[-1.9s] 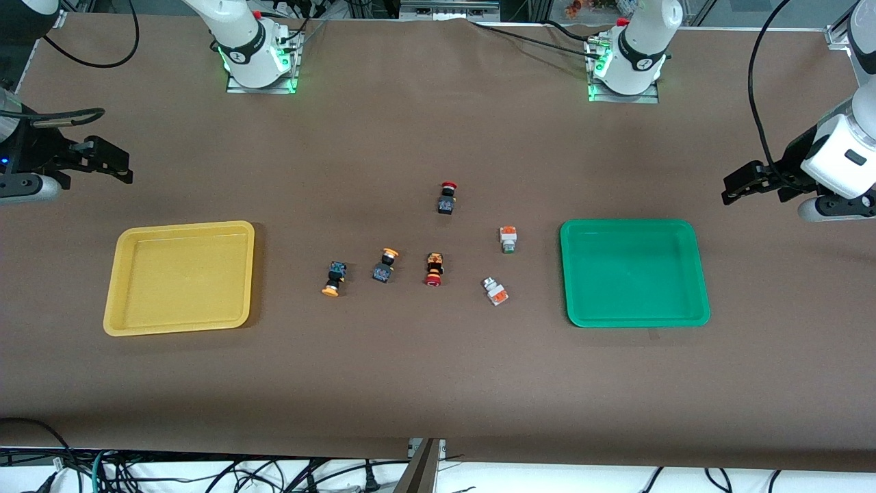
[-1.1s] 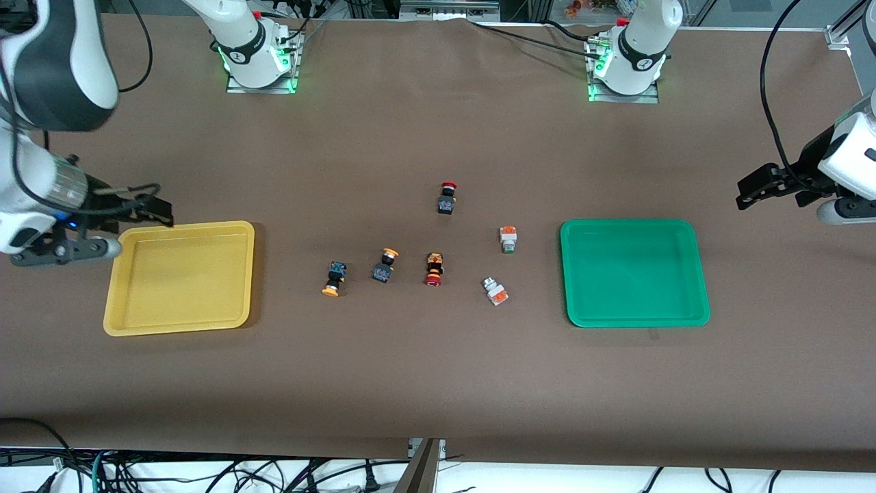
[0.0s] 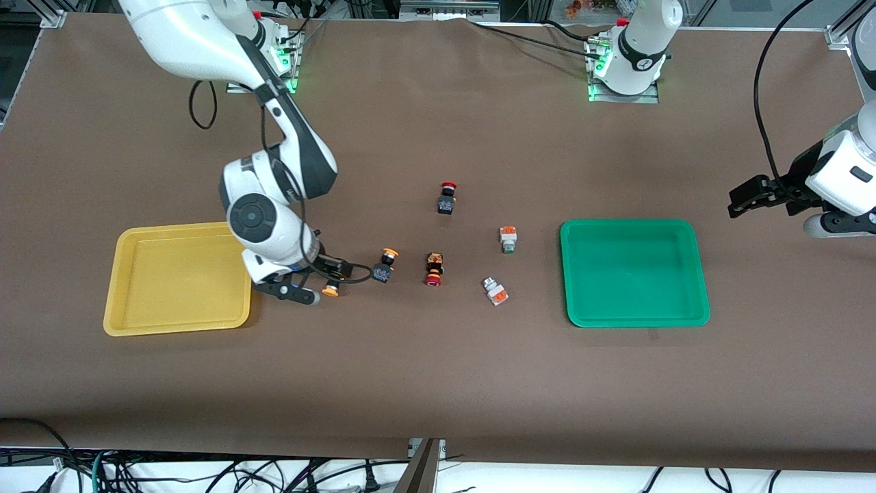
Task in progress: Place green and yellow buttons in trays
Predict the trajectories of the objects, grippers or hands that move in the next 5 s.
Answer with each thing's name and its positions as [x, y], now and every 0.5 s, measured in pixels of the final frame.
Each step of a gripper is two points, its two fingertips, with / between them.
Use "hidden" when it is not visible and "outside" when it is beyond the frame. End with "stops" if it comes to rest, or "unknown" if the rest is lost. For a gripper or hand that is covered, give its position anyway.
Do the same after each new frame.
yellow-capped black button: [334, 279] [334, 279] [325, 281] [260, 282] [192, 278] [157, 271] [157, 271] [157, 271] [157, 271] [157, 271] hidden
yellow-capped black button: [385, 266] [385, 266] [385, 266] [385, 266] [385, 266] [385, 266] [385, 266] [385, 266] [384, 266] [378, 267] [327, 266]
robot's left gripper: [732, 212]/[786, 210] [731, 213]/[785, 210] [729, 214]/[783, 211] [729, 214]/[782, 212] [727, 215]/[780, 213] [650, 255]/[699, 256] [591, 257]/[635, 256] [533, 247]/[571, 244] [496, 232]/[531, 228] [491, 241]/[526, 237] [497, 237]/[523, 234]
robot's right gripper: [305, 264]/[341, 274] [317, 275]/[351, 285] [324, 279]/[344, 284] [258, 287]/[275, 288] [161, 279]/[178, 277] [154, 275]/[185, 272] [249, 274]/[285, 278] [342, 271]/[375, 280] [367, 268]/[399, 278] [370, 269]/[392, 276] [303, 277]/[319, 280]

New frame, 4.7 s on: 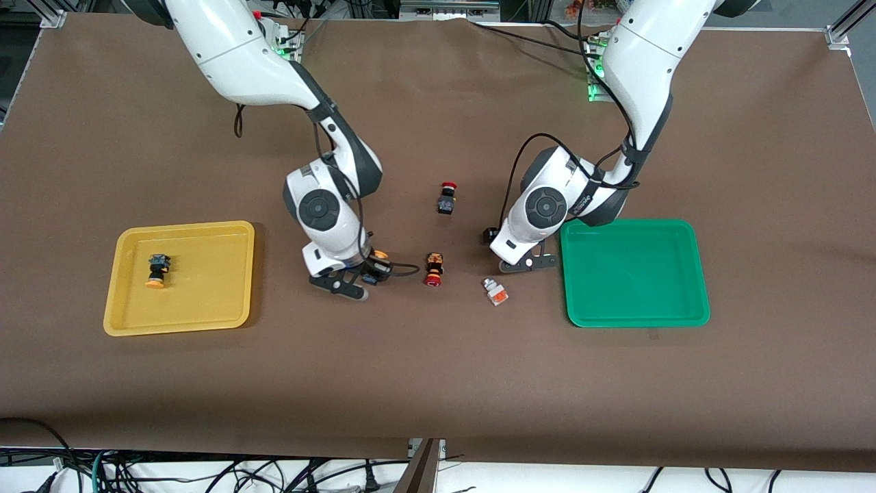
yellow-capped black button: [375, 267] [298, 265] [221, 263] [207, 266] stops
white and orange button: [495, 290] [495, 290] [495, 290] [495, 290] [495, 290] [495, 290] [495, 290] [495, 290] [496, 290] [508, 286] [546, 274]
robot's left gripper: [493, 239]/[526, 235] [502, 237]/[518, 235] [524, 251]/[540, 249] [607, 269]/[623, 270] [644, 272]/[666, 272] [601, 275]/[635, 273] [514, 275]/[548, 265] [475, 296]/[507, 282] [481, 301]/[508, 290] [491, 301]/[505, 297] [541, 282]/[559, 280]
robot's right gripper: [363, 274]/[377, 279] [259, 274]/[276, 276] [211, 270]/[228, 269] [179, 275]/[211, 272] [145, 261]/[191, 256] [111, 233]/[162, 227] [93, 184]/[147, 177] [74, 172]/[129, 166] stops

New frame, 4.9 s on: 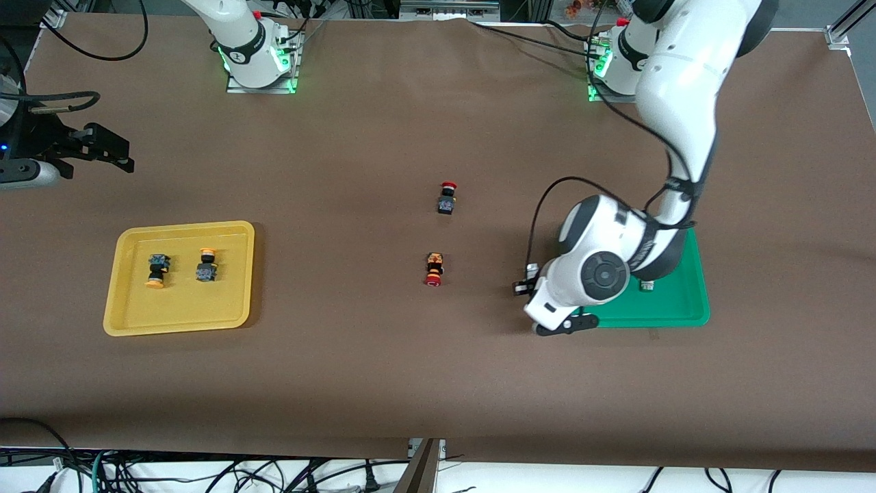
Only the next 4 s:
white and orange button: [534, 278] [590, 261] [599, 265] [608, 268] stops
robot's left gripper: [525, 287]/[542, 285] [585, 272]/[602, 272] [596, 277]/[619, 278] [616, 280]/[660, 280] [658, 221]/[712, 222] [689, 211]/[743, 217] [732, 194]/[786, 197] [732, 192]/[786, 194] [735, 202]/[789, 204]

